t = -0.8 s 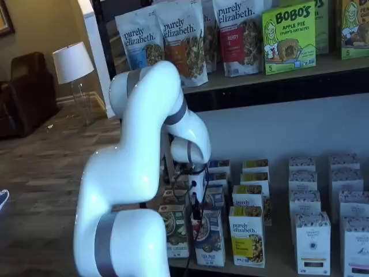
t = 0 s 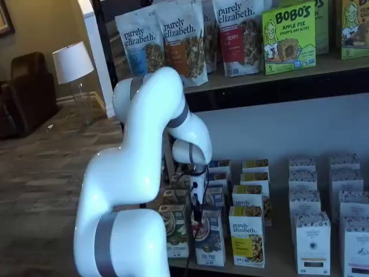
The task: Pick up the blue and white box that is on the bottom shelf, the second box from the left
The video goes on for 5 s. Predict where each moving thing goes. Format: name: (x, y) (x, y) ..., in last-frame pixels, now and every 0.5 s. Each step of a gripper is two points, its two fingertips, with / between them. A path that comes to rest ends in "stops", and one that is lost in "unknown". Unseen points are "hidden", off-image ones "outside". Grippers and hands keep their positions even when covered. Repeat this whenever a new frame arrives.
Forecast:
gripper: (198, 218)/(202, 203) (200, 220)/(204, 204) (200, 221)/(204, 206) (201, 224)/(205, 210) (202, 228)/(206, 214) (202, 230)/(206, 216) (203, 230)/(206, 218) (202, 231)/(206, 219) stops

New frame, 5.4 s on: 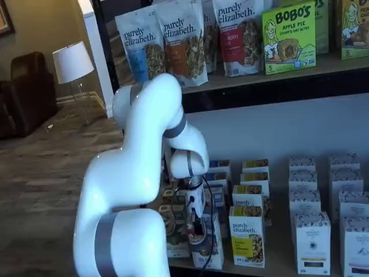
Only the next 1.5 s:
blue and white cereal box: (206, 240) (201, 237) (196, 234) (193, 233)
gripper: (200, 230)/(203, 221) (194, 228)/(196, 219) (188, 226)/(191, 216) (186, 220)/(190, 210)

